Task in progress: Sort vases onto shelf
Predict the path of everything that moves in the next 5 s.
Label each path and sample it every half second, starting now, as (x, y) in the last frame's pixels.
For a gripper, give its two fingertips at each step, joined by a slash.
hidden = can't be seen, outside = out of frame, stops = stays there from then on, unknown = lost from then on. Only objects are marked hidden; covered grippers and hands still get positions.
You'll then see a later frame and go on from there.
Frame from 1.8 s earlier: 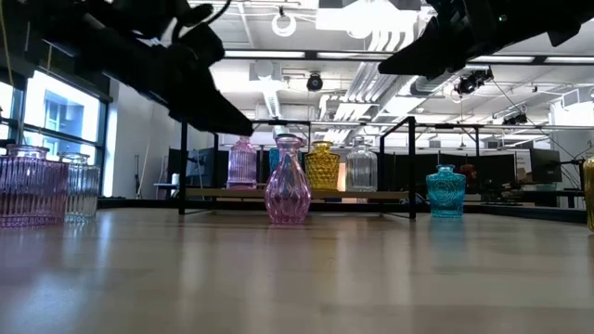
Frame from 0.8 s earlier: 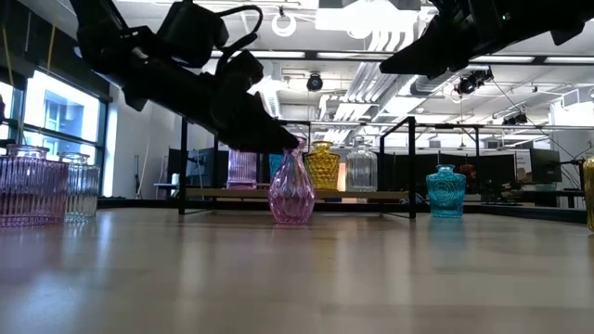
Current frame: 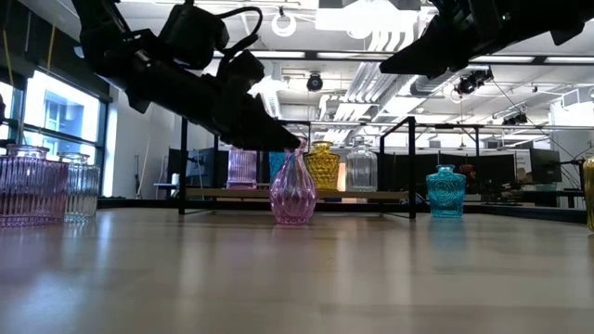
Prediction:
pink teardrop glass vase: (293, 182) (295, 182) (296, 181) (295, 176) (257, 109) (250, 136) (244, 156) (241, 159) (240, 161) (240, 157) (243, 148)
robot's left gripper: (296, 151)/(299, 147) (304, 145)/(306, 141) (304, 150)/(306, 148) (305, 145)/(306, 144) (261, 82)/(267, 79) (249, 112)/(258, 111) (247, 130)/(256, 131) (240, 136)/(250, 138) (240, 140)/(250, 141) (240, 138)/(249, 140) (242, 122)/(251, 123)

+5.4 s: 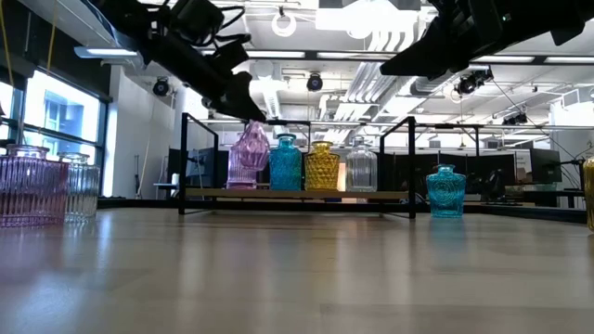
pink teardrop glass vase: (253, 144) (254, 161) (254, 161) (254, 161) (253, 161) (253, 161) (253, 161) (251, 162) (246, 162) stops
robot's left gripper: (258, 119)/(264, 119) (260, 139)/(266, 140) (259, 140)/(266, 141) (257, 140)/(264, 142) (255, 138)/(265, 140) (258, 106)/(266, 107) (279, 130)/(279, 130) (271, 164)/(271, 164) (261, 164)/(261, 164) (254, 165)/(254, 165) (255, 163)/(255, 163)

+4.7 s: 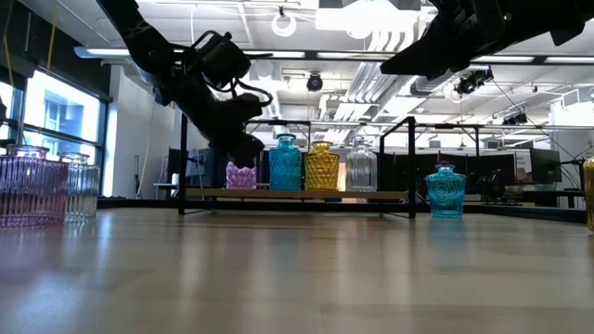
short clear ribbed vase: (74, 188) (74, 188) (74, 188) (74, 188) (74, 188) (74, 188) (74, 188) (74, 188) (74, 188) (76, 188) (90, 179)
robot's left gripper: (253, 165)/(253, 165) (255, 160)/(255, 160) (251, 160)/(251, 160) (260, 141)/(260, 141) (229, 106)/(229, 106) (211, 113)/(211, 113) (195, 107)/(195, 107) (143, 120)/(143, 120) (96, 137)/(89, 136) (93, 158)/(84, 158) (89, 170)/(85, 170)
robot's right gripper: (382, 68)/(382, 68) (382, 68)/(382, 68) (382, 68)/(382, 68) (392, 79)/(392, 79) (418, 65)/(418, 65) (359, 103)/(359, 103) (286, 132)/(293, 138) (259, 132)/(267, 136) (259, 132)/(265, 136) (259, 134)/(266, 137) (261, 138)/(267, 141)

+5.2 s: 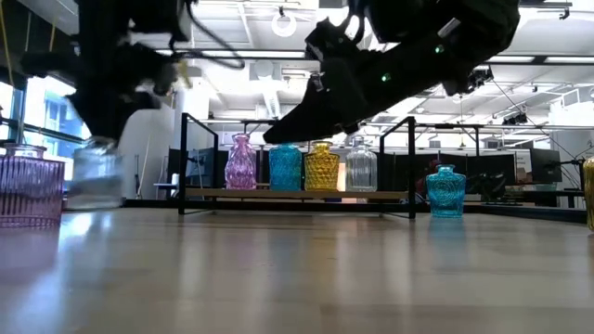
short clear ribbed vase: (97, 174) (198, 167) (243, 186) (247, 190) (251, 193) (251, 193) (250, 193) (246, 193) (245, 193) (295, 152) (344, 143)
robot's left gripper: (109, 157)/(107, 157) (197, 146)/(196, 146) (241, 167)/(240, 167) (252, 156)/(249, 156) (260, 120)/(258, 118) (217, 95)/(213, 91) (210, 88)/(206, 85) (210, 89)/(206, 85) (210, 90)/(206, 87) stops
robot's right gripper: (265, 139)/(270, 141) (300, 138)/(301, 138) (310, 148)/(314, 148) (311, 143)/(316, 146) (295, 120)/(307, 127) (269, 113)/(273, 118) (248, 144)/(250, 147) (245, 169)/(248, 172) (245, 171)/(247, 172) (279, 120)/(283, 121) (342, 133)/(347, 131)

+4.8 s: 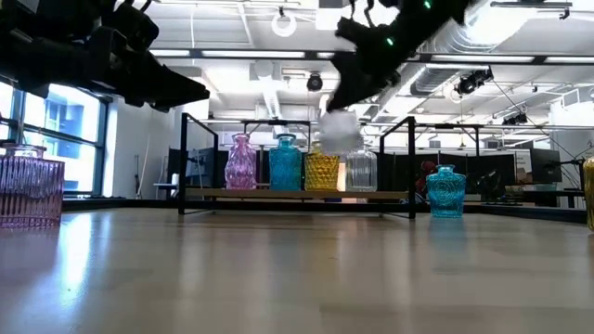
short clear ribbed vase: (340, 131) (350, 161) (346, 158) (341, 158) (337, 167) (338, 169) (338, 169) (338, 169) (342, 169) (351, 169) (356, 169)
robot's right gripper: (325, 107)/(331, 107) (342, 143)/(347, 142) (341, 145)/(347, 145) (334, 135)/(341, 136) (330, 150)/(337, 151) (330, 150)/(341, 151) (319, 134)/(333, 135) (302, 136)/(302, 136) (307, 162)/(307, 162) (325, 167)/(325, 167) (334, 166)/(334, 166)

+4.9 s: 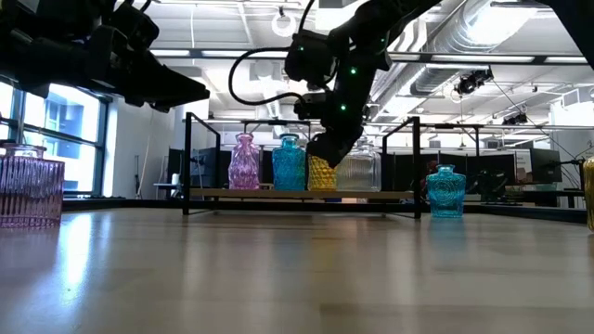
short clear ribbed vase: (355, 169) (362, 169) (367, 170) stops
robot's left gripper: (209, 94)/(205, 90) (209, 94)/(205, 90) (209, 94)/(205, 91) (209, 94)/(205, 91) (209, 94)/(205, 90) (209, 93)/(205, 89) (208, 97)/(204, 93) (200, 137)/(200, 137) (203, 145)/(203, 145) (200, 148)/(200, 148) (202, 152)/(202, 152)
robot's right gripper: (332, 167)/(332, 167) (338, 167)/(338, 167) (344, 169)/(344, 169) (341, 151)/(341, 151) (391, 155)/(391, 155) (376, 178)/(376, 178) (371, 173)/(371, 173) (413, 137)/(413, 137) (443, 131)/(443, 131) (442, 131)/(442, 131) (465, 133)/(465, 133)

